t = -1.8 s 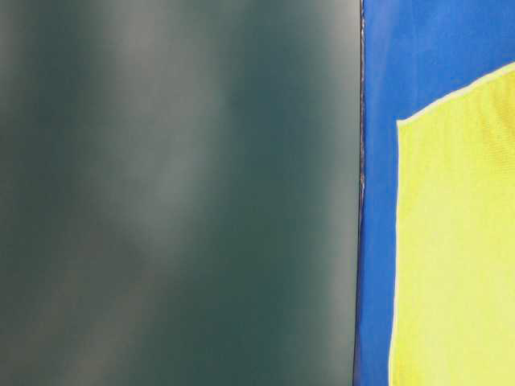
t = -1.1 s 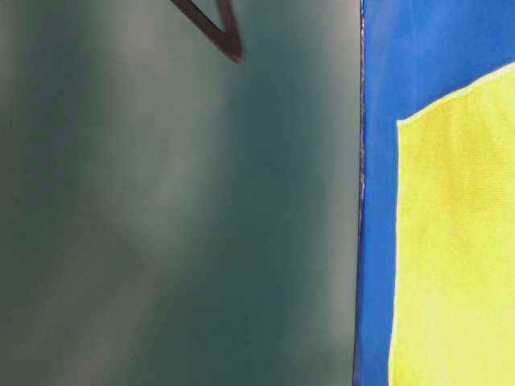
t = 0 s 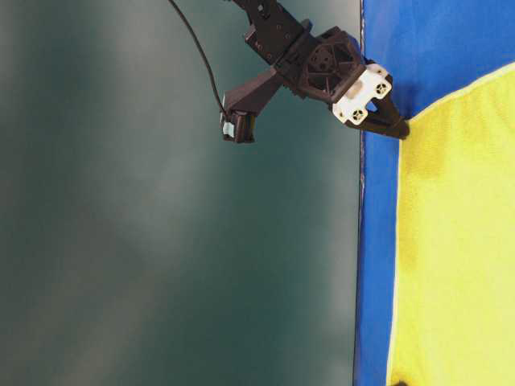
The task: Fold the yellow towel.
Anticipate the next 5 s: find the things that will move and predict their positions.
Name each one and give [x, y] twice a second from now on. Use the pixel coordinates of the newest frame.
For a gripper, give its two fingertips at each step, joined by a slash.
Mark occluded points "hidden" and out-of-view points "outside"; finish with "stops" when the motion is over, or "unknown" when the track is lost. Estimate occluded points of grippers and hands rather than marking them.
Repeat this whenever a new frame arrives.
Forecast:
yellow towel: [457, 240] [456, 240] [449, 241] [450, 239] [464, 235] [477, 230] [485, 228] [485, 228] [485, 228] [485, 229] [470, 229]
right gripper: [406, 138]/[409, 127] [400, 134]/[402, 129] [385, 128]/[388, 124] [394, 118]/[396, 113] [438, 98]/[441, 93] [482, 79]/[485, 73] [494, 76]/[497, 69] [457, 98]/[461, 89] [458, 110]/[462, 100] [464, 110]/[467, 103] [429, 105]/[431, 100]

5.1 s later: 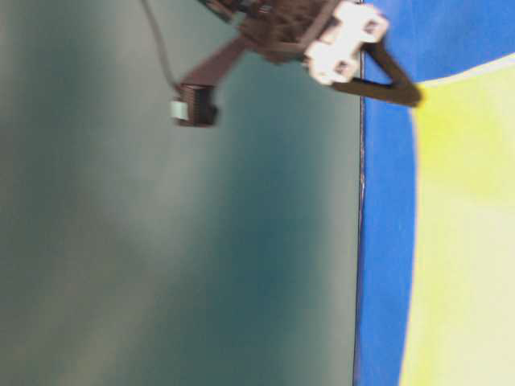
yellow towel: [464, 229] [420, 228] [402, 231] [403, 178] [403, 118] [409, 37] [439, 24] [450, 101] [451, 105] [455, 112] [459, 137]
right gripper: [417, 104]/[419, 99] [332, 92]/[335, 87] [308, 97]/[311, 92] [282, 131]/[285, 127] [268, 136]/[271, 132] [278, 65]/[281, 61] [290, 79]/[294, 75] [332, 165]/[335, 161] [337, 168]/[340, 164] [336, 172]/[343, 166] [278, 112]/[284, 107]
left gripper: outside outside outside outside [329, 101]/[317, 94] [328, 0]/[316, 0] [432, 0]/[416, 0] [513, 132]/[503, 132] [513, 149]/[482, 153] [503, 195]/[435, 185] [302, 316]/[280, 285]

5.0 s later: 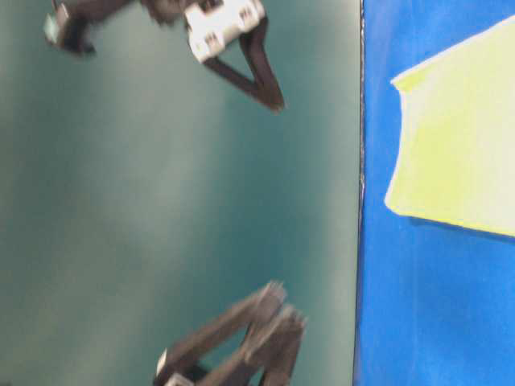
yellow towel: [459, 138] [459, 138] [459, 138] [460, 138] [460, 138] [461, 138] [454, 138] [447, 138] [452, 135] [467, 128] [486, 124]
right gripper: [278, 112]/[284, 107] [279, 80]/[285, 76] [281, 49]/[287, 44] [299, 39]/[305, 33] [345, 62]/[349, 55] [390, 85]/[394, 77] [393, 93]/[396, 86] [373, 90]/[376, 85] [384, 74]/[387, 69] [424, 47]/[428, 41] [479, 29]/[484, 22]
left gripper: [301, 317]/[279, 285] [298, 317]/[281, 295] [296, 317]/[282, 304] [311, 301]/[301, 294] [354, 261]/[345, 255] [396, 221]/[389, 215] [395, 201]/[389, 196] [376, 200]/[369, 196] [403, 213]/[395, 208] [457, 228]/[448, 221] [509, 236]/[500, 226]

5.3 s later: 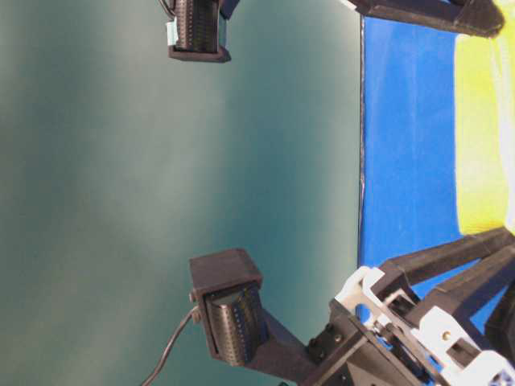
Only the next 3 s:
right gripper: [496, 34]/[501, 25] [368, 27]/[377, 16] [265, 22]/[277, 8] outside outside outside outside
left gripper: [513, 245]/[507, 231] [374, 303]/[362, 280] [261, 349]/[245, 320] outside outside outside outside

